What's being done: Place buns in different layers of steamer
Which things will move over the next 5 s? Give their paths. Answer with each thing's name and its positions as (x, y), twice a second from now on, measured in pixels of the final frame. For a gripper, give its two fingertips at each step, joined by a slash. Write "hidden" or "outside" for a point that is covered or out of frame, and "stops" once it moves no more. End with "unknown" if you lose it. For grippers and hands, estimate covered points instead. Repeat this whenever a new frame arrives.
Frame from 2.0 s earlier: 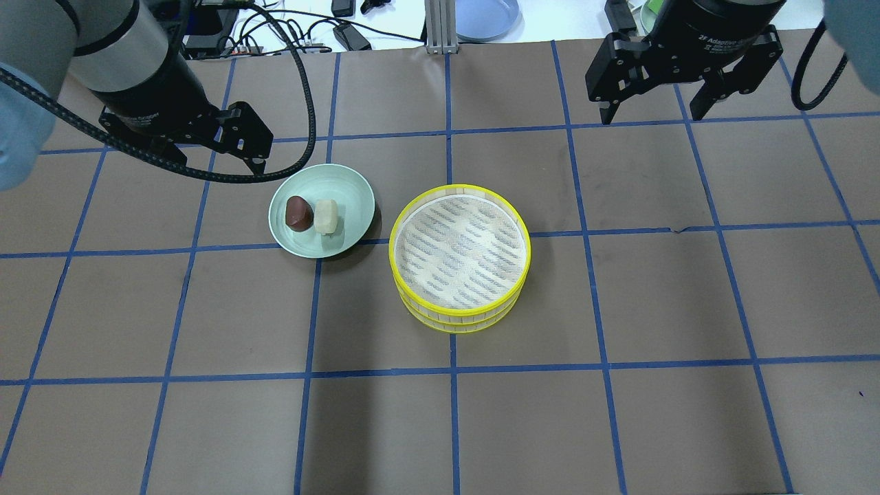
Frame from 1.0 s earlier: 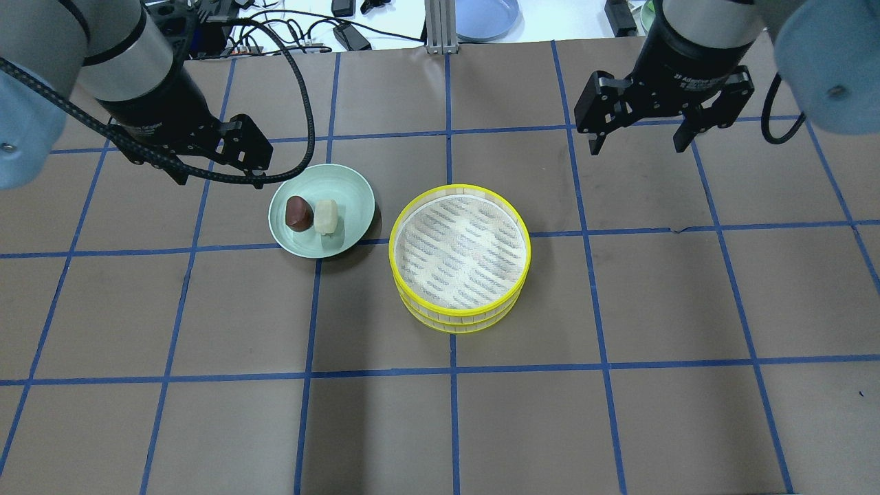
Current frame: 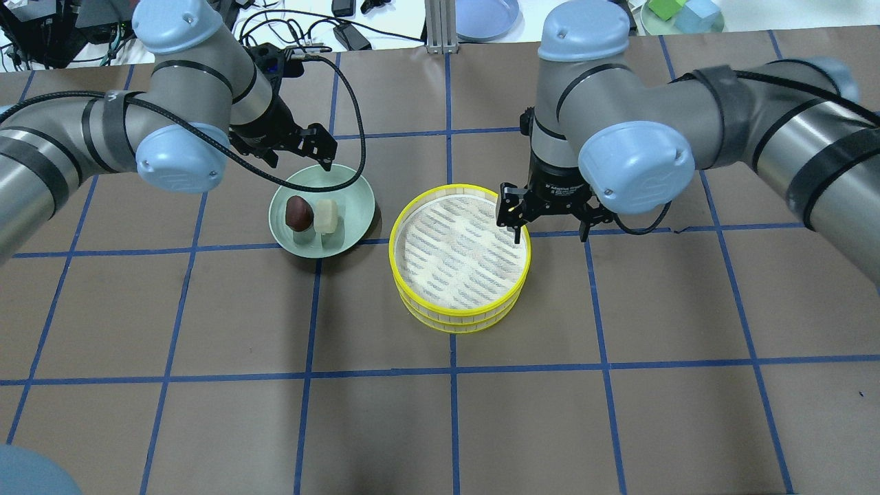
white bun: (326, 216) (326, 216) (326, 216) (326, 216) (325, 202) (364, 186) (394, 197) (411, 222) (427, 244) (437, 238) (437, 238)
yellow-rimmed steamer layer: (459, 252) (459, 252) (465, 250) (495, 233) (554, 223) (575, 223) (577, 223) (577, 223) (577, 223) (566, 223) (521, 224)
robot's left gripper: (280, 165)/(329, 167) (301, 184)/(344, 188) (311, 203)/(349, 207) (317, 210)/(343, 214) (325, 196)/(330, 197) (361, 170)/(364, 169) (431, 202)/(434, 202) (446, 230)/(452, 229) (423, 234)/(467, 224) (412, 229)/(464, 217) (342, 194)/(392, 188)
robot's right gripper: (520, 238)/(580, 237) (511, 247)/(559, 245) (531, 248)/(540, 248) (551, 226)/(556, 225) (625, 205)/(630, 204) (645, 204)/(649, 203) (645, 204)/(650, 203) (645, 203)/(650, 202) (644, 203)/(649, 202) (641, 204)/(645, 203) (584, 216)/(589, 215)

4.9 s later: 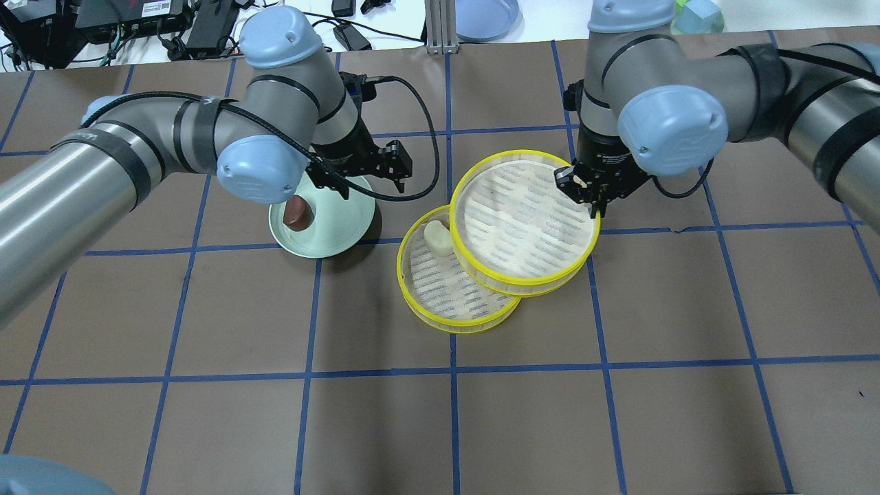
brown bun: (297, 212) (297, 212) (297, 212) (297, 212) (297, 213) (295, 204) (303, 195) (332, 187) (376, 187) (443, 211) (484, 226)
yellow-rimmed steamer layer: (524, 223) (502, 233) (481, 242) (463, 250) stops
robot's left gripper: (351, 196)/(401, 190) (300, 190)/(348, 195) (276, 195)/(318, 209) (279, 203)/(317, 217) (295, 211)/(311, 216) (295, 203)/(302, 205) (304, 192)/(311, 192) (325, 182)/(331, 181) (370, 177)/(376, 175) (444, 206)/(452, 202) (451, 226)/(486, 213)
robot's right gripper: (594, 213)/(599, 213) (534, 238)/(539, 237) (530, 244)/(534, 244) (531, 242)/(535, 241) (532, 241)/(536, 241) (531, 243)/(536, 242) (532, 245)/(536, 245) (521, 236)/(550, 232) (518, 186)/(587, 177) (577, 145)/(657, 138) (617, 120)/(698, 115)

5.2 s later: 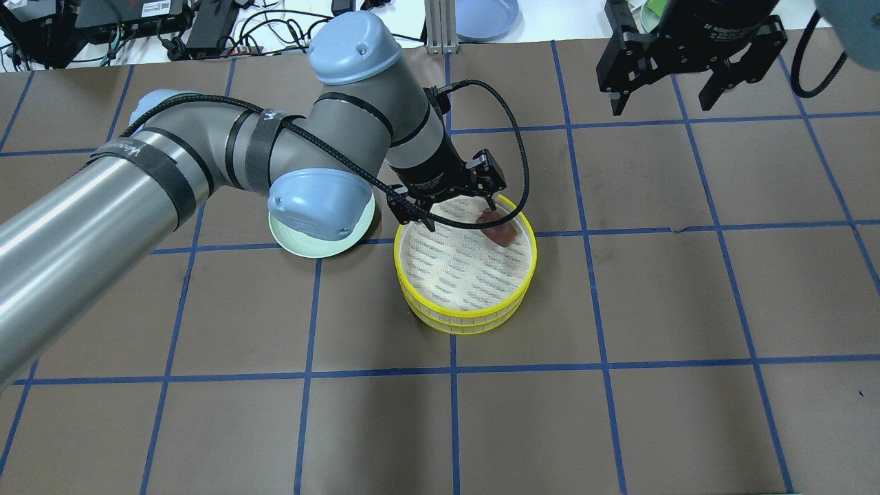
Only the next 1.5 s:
robot's left gripper: (438, 225)/(490, 207) (350, 183)/(408, 179) (246, 151)/(309, 153) (193, 145)/(264, 148)
robot's right gripper: (618, 108)/(699, 104) (613, 76)/(693, 73) stops

